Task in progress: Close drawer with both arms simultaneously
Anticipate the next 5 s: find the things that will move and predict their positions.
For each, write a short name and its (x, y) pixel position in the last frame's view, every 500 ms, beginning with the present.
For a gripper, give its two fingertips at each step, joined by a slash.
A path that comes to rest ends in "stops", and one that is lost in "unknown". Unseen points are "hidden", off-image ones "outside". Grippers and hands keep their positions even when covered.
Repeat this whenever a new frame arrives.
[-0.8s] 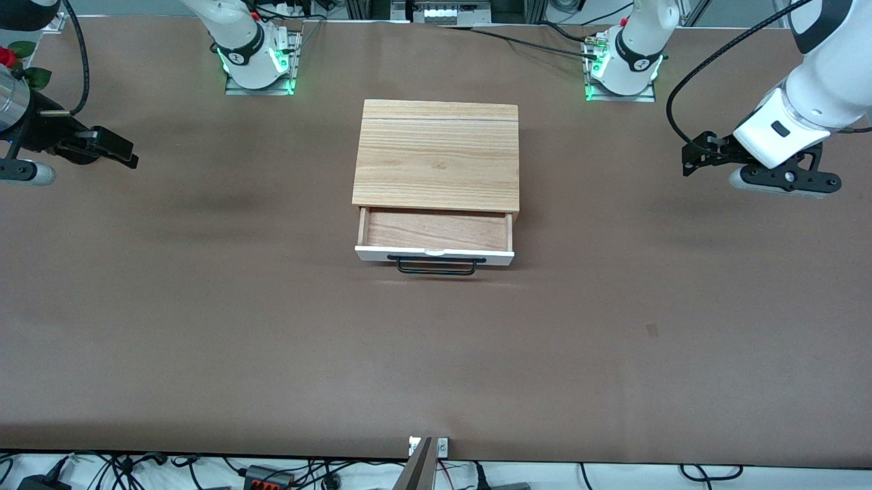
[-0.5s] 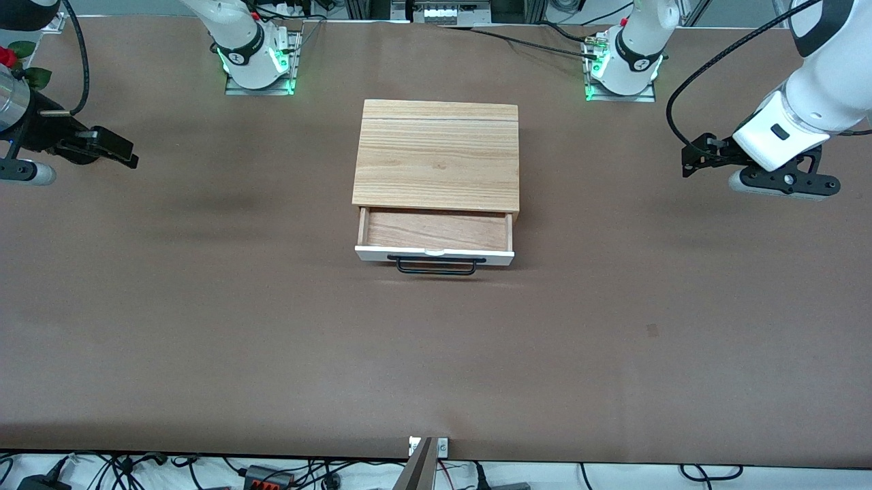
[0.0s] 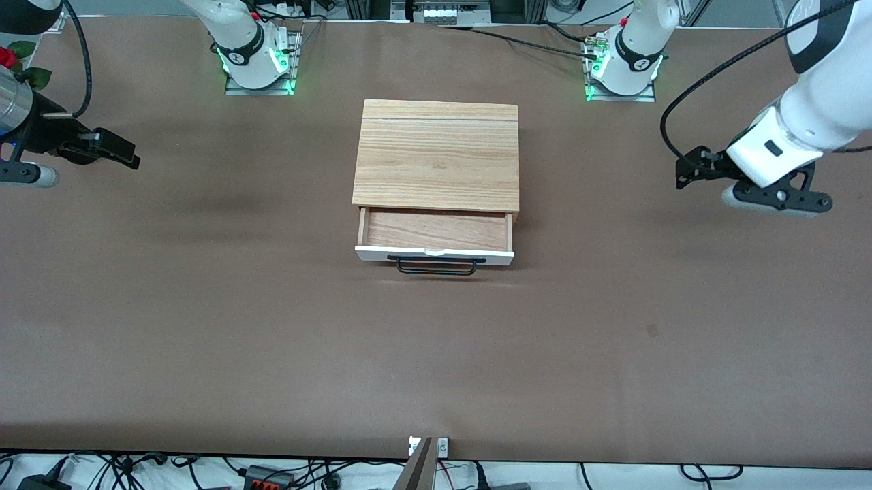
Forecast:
white-fronted drawer with black handle: (435, 237) (435, 237) (435, 237) (435, 237) (435, 235) (435, 234) (435, 231) (435, 224) (436, 217) stops
robot's left gripper: (679, 184)/(731, 191) (603, 230)/(649, 236) (557, 268)/(598, 273) (516, 285)/(554, 290) (500, 277)/(539, 283) (496, 262)/(534, 270) (496, 258)/(534, 265) (490, 243)/(528, 252) (487, 224)/(524, 234) (491, 224)/(528, 233) (496, 236)/(534, 245)
robot's right gripper: (86, 160)/(136, 164) (130, 172)/(179, 172) (219, 232)/(263, 225) (300, 276)/(336, 271) (345, 271)/(380, 265) (350, 269)/(386, 262) (361, 263)/(396, 255) (363, 247)/(398, 238) (364, 225)/(398, 216) (364, 225)/(398, 216) (342, 233)/(378, 223)

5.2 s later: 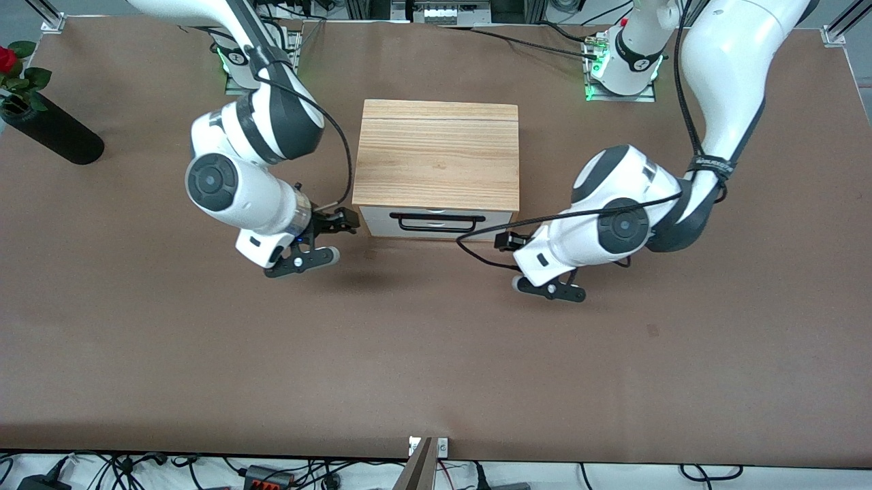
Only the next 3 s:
robot's left gripper: (502, 248)/(542, 255) (590, 272)/(636, 271) (648, 227)/(700, 225) (715, 214)/(773, 208) (711, 203)/(765, 198) (711, 180)/(763, 175) (709, 175)/(761, 175)
robot's right gripper: (311, 240)/(350, 230) (195, 230)/(243, 220) (103, 184)/(157, 172) (108, 172)/(158, 166) (76, 163)/(127, 161) stops

